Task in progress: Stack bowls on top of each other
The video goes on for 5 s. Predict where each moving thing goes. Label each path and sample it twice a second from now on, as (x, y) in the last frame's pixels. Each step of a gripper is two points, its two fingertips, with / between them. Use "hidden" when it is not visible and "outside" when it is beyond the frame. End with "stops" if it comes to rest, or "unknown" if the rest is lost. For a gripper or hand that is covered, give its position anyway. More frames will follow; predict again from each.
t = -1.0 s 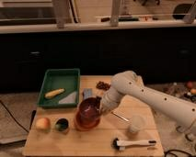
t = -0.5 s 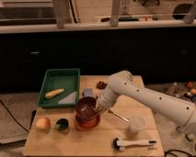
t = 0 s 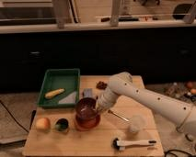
purple bowl: (87, 109) (87, 111) (88, 115) stops
robot's right gripper: (98, 114)/(96, 114) (103, 117)/(91, 114) (106, 117)/(87, 113) (106, 117)/(87, 112) (106, 114)/(87, 110) stops

